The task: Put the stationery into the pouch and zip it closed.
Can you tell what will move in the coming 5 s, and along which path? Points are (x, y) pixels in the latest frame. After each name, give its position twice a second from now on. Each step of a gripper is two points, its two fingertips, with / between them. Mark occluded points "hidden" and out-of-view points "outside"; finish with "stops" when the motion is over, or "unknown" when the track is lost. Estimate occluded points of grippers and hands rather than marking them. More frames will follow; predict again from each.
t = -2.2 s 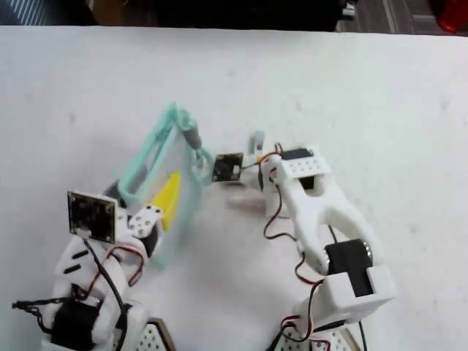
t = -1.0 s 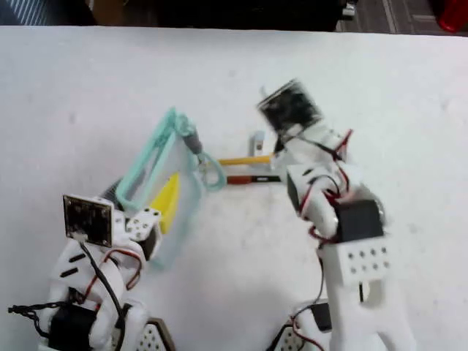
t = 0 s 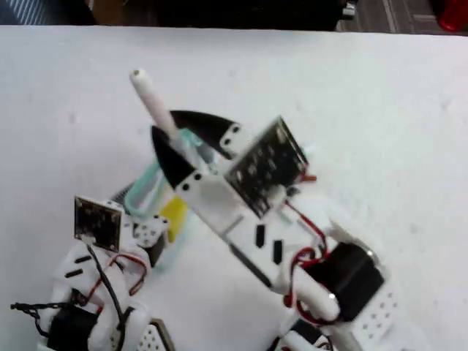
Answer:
pale pink pen: (169, 127) (160, 134) (151, 142) (162, 185) (162, 185) (161, 186) (158, 185) stops
right gripper: (153, 125)/(170, 111) (144, 134)/(161, 121) (136, 143)/(152, 132) (146, 147)/(179, 115) (146, 146)/(178, 115) (223, 106)/(261, 92) (268, 120)/(302, 111) (274, 152)/(302, 139) (268, 171)/(292, 155) (263, 186)/(284, 167) (263, 186)/(283, 167)

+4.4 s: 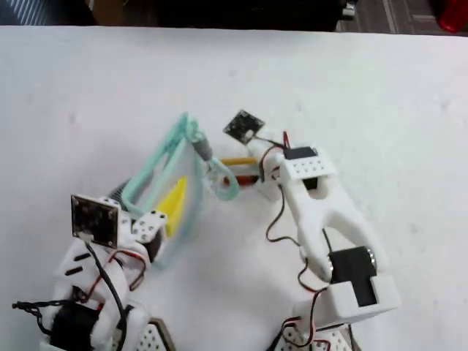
yellow pen: (259, 159) (258, 159) (258, 159) (257, 159) (257, 159) (257, 160) (254, 159) (252, 157) (250, 155) (249, 152) (248, 160)
right gripper: (263, 186)/(284, 167) (263, 186)/(283, 167) (262, 186)/(282, 167) (262, 186)/(280, 167) (262, 186)/(279, 168) (262, 187)/(276, 170) (263, 187)/(273, 174) (264, 187)/(271, 179) (264, 187)/(271, 179) (265, 188)/(272, 180) (274, 178)/(282, 172)

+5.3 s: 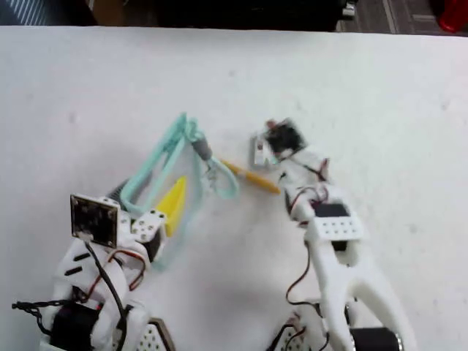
translucent teal zipper pouch: (165, 189) (165, 189) (167, 191) (169, 192) (169, 192) (169, 192) (169, 192) (168, 192) (161, 189) (154, 186) (154, 186)
black marker with red cap: (294, 165) (304, 137) (259, 124) (200, 107) (150, 107) (140, 127) hidden hidden hidden hidden hidden
left gripper: (156, 168)/(186, 175) (156, 168)/(188, 175) (159, 169)/(194, 180) (162, 171)/(198, 182) (162, 171)/(198, 182) (162, 171)/(198, 182) (162, 171)/(198, 182) (160, 170)/(197, 181) (149, 167)/(186, 174) (136, 163)/(168, 166) (135, 163)/(167, 166)
right gripper: (287, 164)/(297, 159) (298, 138)/(309, 136) (250, 126)/(263, 119) (191, 113)/(205, 104) (143, 119)/(157, 113) (137, 141)/(156, 129) (149, 144)/(178, 121) (189, 124)/(220, 108) (256, 112)/(287, 107) (231, 161)/(252, 145) (229, 174)/(248, 157)

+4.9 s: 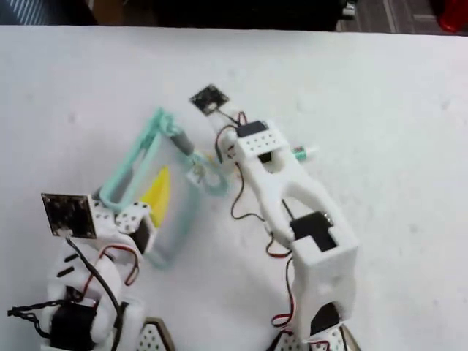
translucent teal zipper pouch: (154, 186) (154, 186) (154, 186) (154, 186) (156, 187) (158, 187) (158, 188) (161, 189) (176, 192) (177, 192) (180, 192)
yellow pen: (241, 173) (240, 172) (240, 172) (238, 173) (240, 174) (241, 175) (263, 158) (272, 150) (277, 143) (280, 124) (230, 122)
left gripper: (135, 163)/(167, 166) (135, 163)/(167, 166) (135, 163)/(167, 166) (135, 163)/(167, 166) (139, 164)/(173, 168) (143, 165)/(179, 170) (143, 165)/(181, 171) (148, 167)/(187, 173) (170, 175)/(209, 190) (171, 175)/(210, 191) (176, 176)/(213, 194)
right gripper: (230, 174)/(249, 156) (228, 174)/(245, 158) (228, 174)/(241, 162) (230, 174)/(238, 166) (233, 174)/(241, 167) (236, 174)/(244, 167) (256, 156)/(266, 152) (261, 144)/(273, 140) (267, 133)/(281, 129) (270, 111)/(287, 109) (219, 114)/(237, 110)

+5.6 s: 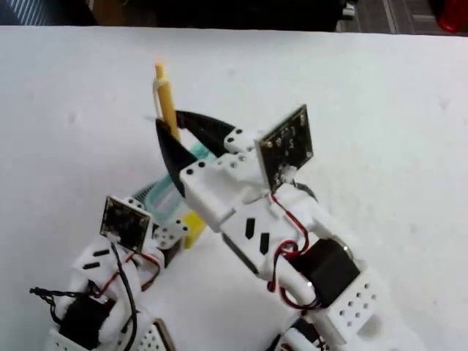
translucent teal zipper pouch: (184, 193) (184, 193) (184, 193) (184, 193) (176, 188) (171, 185) stops
pale pink pen: (178, 190) (178, 190) (178, 190) (178, 190) (168, 184) hidden hidden hidden hidden hidden hidden
yellow pen: (170, 120) (182, 128) (192, 152) hidden hidden hidden hidden hidden hidden hidden hidden
green and white glue stick: hidden (291, 157) (291, 157) (291, 157) hidden (291, 157) (291, 157) (292, 157) (297, 172) (304, 192) hidden
left gripper: (181, 178)/(217, 198) (181, 178)/(217, 198) (181, 178)/(217, 198) (181, 178)/(217, 198) (170, 173)/(207, 184) (164, 168)/(200, 179) stops
right gripper: (157, 118)/(176, 111) (164, 132)/(188, 118) (178, 135)/(203, 115) (194, 150)/(219, 124) (257, 94)/(272, 88) (279, 136)/(301, 122) (290, 152)/(309, 137) (292, 161)/(311, 146) (305, 178)/(323, 163) (320, 197)/(336, 183) (291, 203)/(311, 186)

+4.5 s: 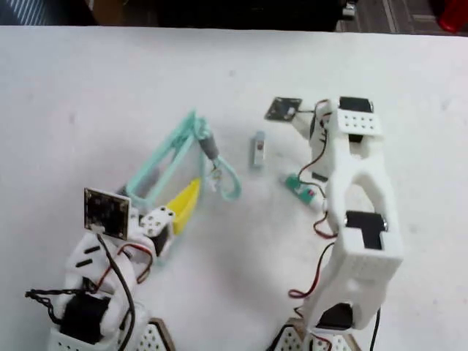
green and white glue stick: (304, 192) hidden hidden hidden hidden hidden hidden (204, 119) (161, 149) (155, 154) hidden
left gripper: (163, 167)/(200, 178) (163, 167)/(200, 178) (163, 167)/(200, 178) (163, 167)/(200, 178) (163, 167)/(200, 178) (163, 167)/(200, 178) (165, 168)/(202, 180) (171, 175)/(209, 189) stops
right gripper: (320, 197)/(336, 183) (291, 203)/(311, 186) (294, 203)/(313, 186) (295, 202)/(311, 188) (296, 199)/(311, 185) (297, 195)/(312, 182) (277, 152)/(293, 137) (184, 116)/(207, 96) (136, 143)/(164, 125) (132, 148)/(158, 132) (137, 153)/(167, 128)

